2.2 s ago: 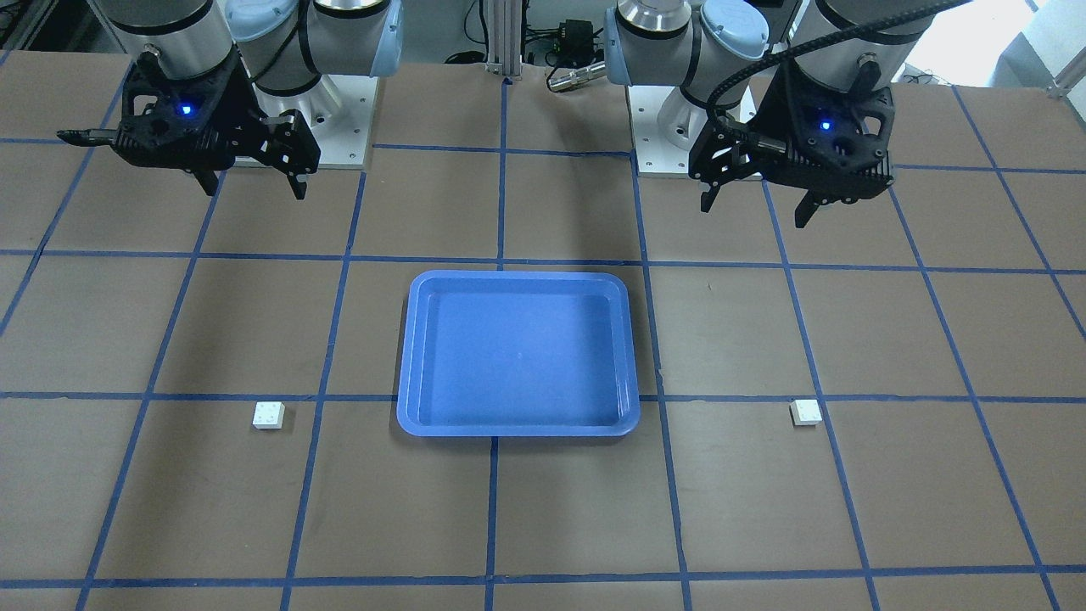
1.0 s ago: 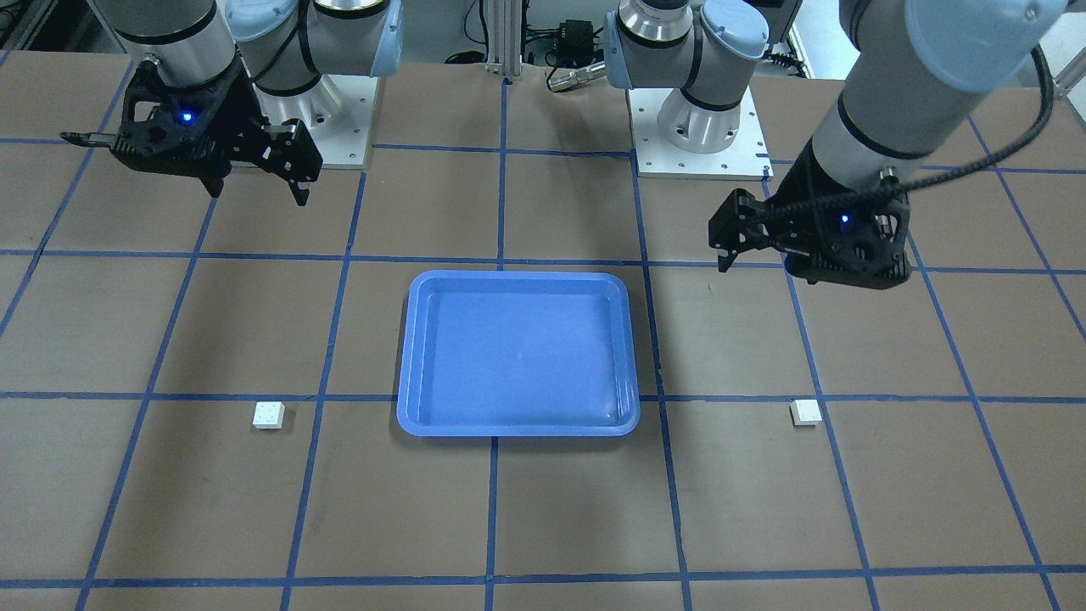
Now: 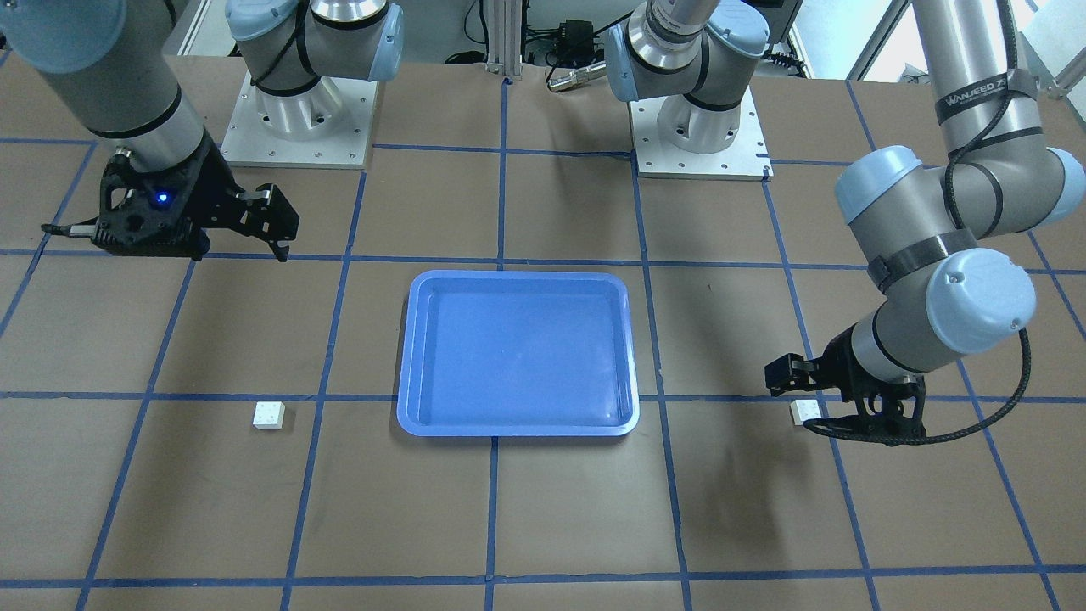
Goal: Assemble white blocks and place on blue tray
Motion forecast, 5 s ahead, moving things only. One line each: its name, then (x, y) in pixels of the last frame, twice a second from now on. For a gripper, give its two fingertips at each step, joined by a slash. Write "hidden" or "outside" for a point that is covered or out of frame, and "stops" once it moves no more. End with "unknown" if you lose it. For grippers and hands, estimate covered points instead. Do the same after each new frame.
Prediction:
small white block: (806, 411) (806, 411) (806, 411) (806, 411) (806, 411) (806, 411) (806, 411) (784, 404) hidden hidden hidden
robot's left gripper: (836, 398)/(771, 392) (845, 412)/(783, 406) (834, 423)/(775, 419) (835, 418)/(777, 418) (830, 408)/(779, 410) (819, 412)/(780, 413) (809, 417)/(784, 417) (802, 416)/(780, 416) (736, 392)/(713, 389) (645, 366)/(622, 364) (578, 354)/(555, 354)
robot's right gripper: (284, 253)/(207, 252) (250, 307)/(173, 331) (221, 329)/(160, 381) (214, 341)/(174, 405) (223, 358)/(192, 423) (227, 376)/(204, 440) (242, 378)/(222, 442) (255, 391)/(236, 454) (261, 388)/(246, 448) (268, 383)/(257, 437) (271, 389)/(262, 432)

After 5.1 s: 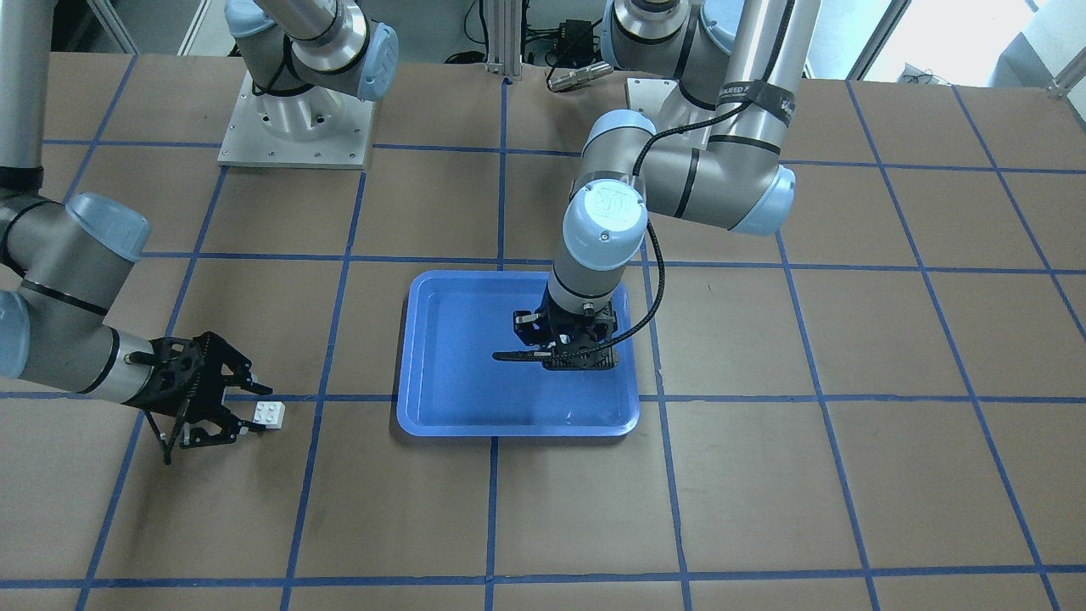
small white block: (268, 414) (268, 410) (290, 393) (314, 376) (350, 360) (401, 348) (438, 342) (469, 340) (480, 345) (487, 345) (492, 344)
robot's left gripper: (566, 352)/(543, 352) (536, 347)/(514, 348) (531, 345)/(504, 347) (550, 346)/(497, 349) (588, 351)/(530, 353) (584, 344)/(549, 344) (559, 342)/(559, 342) (546, 339)/(546, 339) (537, 336)/(537, 336) stops
robot's right gripper: (271, 392)/(264, 429) (265, 397)/(260, 421) (261, 396)/(256, 420) (292, 373)/(286, 397) (348, 348)/(344, 372) (418, 330)/(417, 353) (459, 329)/(459, 351) (469, 334)/(469, 355) (478, 335)/(479, 356) (480, 337)/(481, 357) (488, 332)/(489, 353)

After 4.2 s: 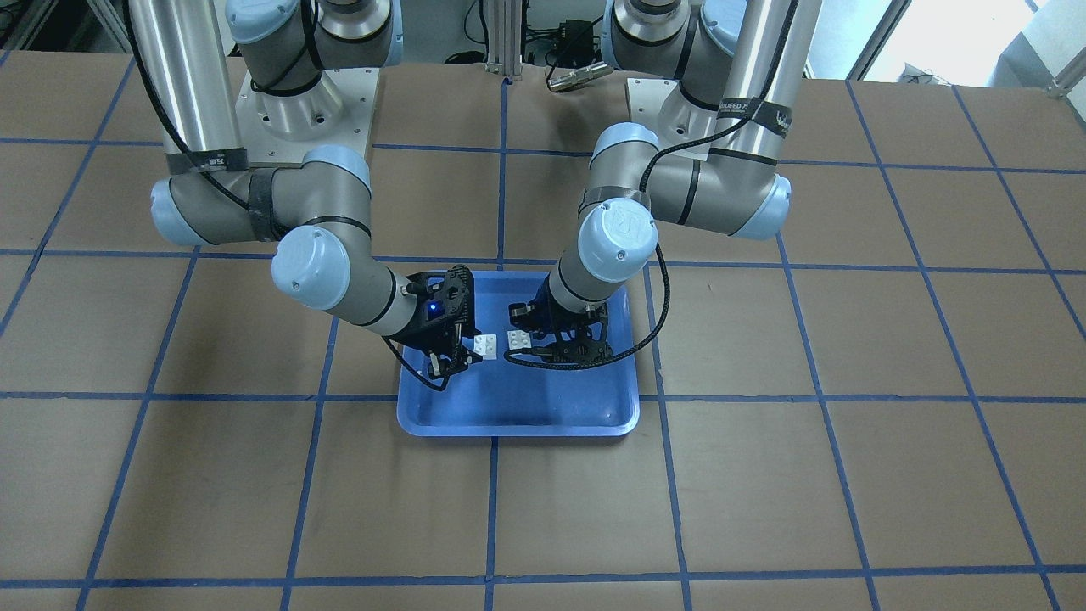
robot's right gripper: (479, 336)/(479, 356) (482, 336)/(483, 356) (489, 332)/(489, 353) (489, 331)/(490, 351) (489, 325)/(488, 346) (490, 332)/(489, 352) (490, 333)/(489, 355) (492, 323)/(490, 357) (491, 316)/(486, 361) (477, 306)/(454, 360) (432, 300)/(381, 340)

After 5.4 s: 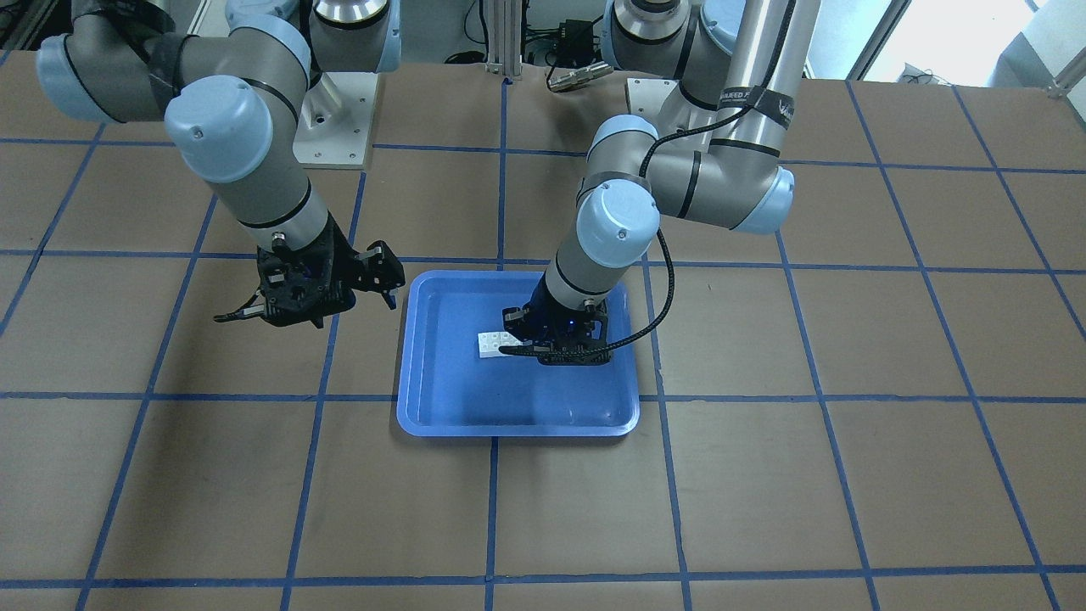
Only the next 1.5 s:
robot's left gripper: (530, 347)/(530, 347) (601, 345)/(595, 345) (729, 307)/(706, 306) (794, 255)/(715, 250)
robot's right gripper: (393, 303)/(327, 321) (323, 270)/(247, 271) (278, 214)/(197, 202) (282, 183)/(201, 171)

